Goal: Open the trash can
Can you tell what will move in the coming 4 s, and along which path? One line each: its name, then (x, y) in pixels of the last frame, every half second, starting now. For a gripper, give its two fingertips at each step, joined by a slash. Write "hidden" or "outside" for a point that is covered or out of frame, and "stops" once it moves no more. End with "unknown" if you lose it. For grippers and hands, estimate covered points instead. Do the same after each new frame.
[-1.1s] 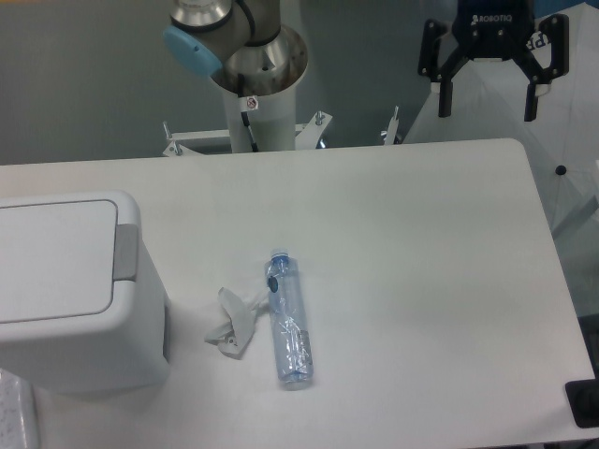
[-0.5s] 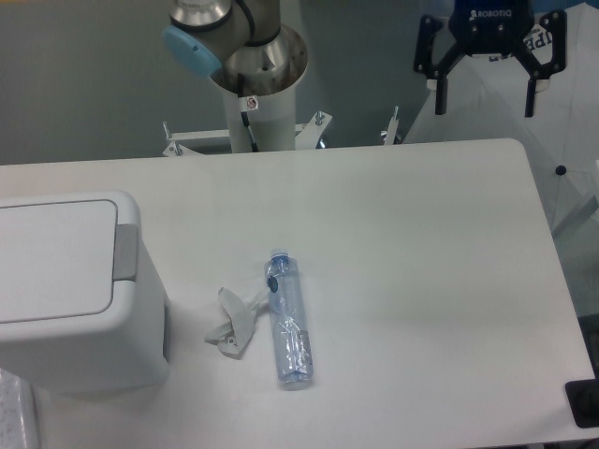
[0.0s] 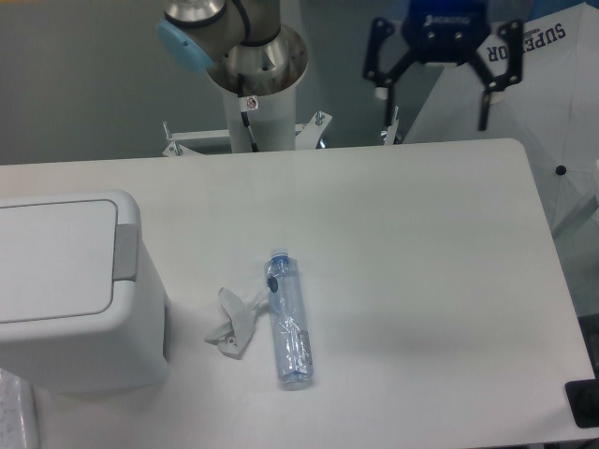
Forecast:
gripper: (475, 128)/(389, 124) (365, 180)/(282, 166) (262, 219)/(188, 198) (217, 250)/(148, 225) (203, 264)/(136, 238) (201, 270)/(133, 245) (201, 271)/(134, 247) (202, 272)/(135, 247) (239, 257)/(159, 232)

